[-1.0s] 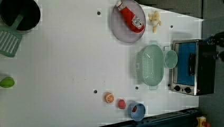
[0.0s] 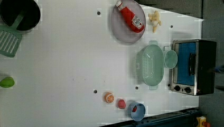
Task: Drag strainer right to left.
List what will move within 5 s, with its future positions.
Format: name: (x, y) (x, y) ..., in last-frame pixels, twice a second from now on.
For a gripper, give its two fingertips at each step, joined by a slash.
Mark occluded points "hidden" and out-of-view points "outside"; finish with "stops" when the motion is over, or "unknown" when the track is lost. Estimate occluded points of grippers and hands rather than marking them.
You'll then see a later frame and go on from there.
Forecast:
green oval strainer: (150, 65) (150, 65) (150, 65) (150, 65) (145, 67) (138, 67) (132, 67) (122, 69) (110, 70) (98, 68) (90, 67)
black robot gripper: (210, 71)/(221, 86) (160, 66)/(166, 81) (151, 60)/(155, 75) (143, 60)/(144, 77) (137, 61)/(136, 78) (129, 62)/(128, 79) (121, 62)/(121, 80) (110, 63)/(110, 81) (96, 64)/(96, 82) (84, 62)/(84, 81) (76, 62)/(76, 81)

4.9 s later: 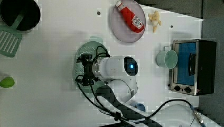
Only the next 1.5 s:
black robot gripper: (76, 61)/(76, 80) (73, 66)/(76, 85) (95, 60)/(103, 78) (174, 44)/(180, 64)

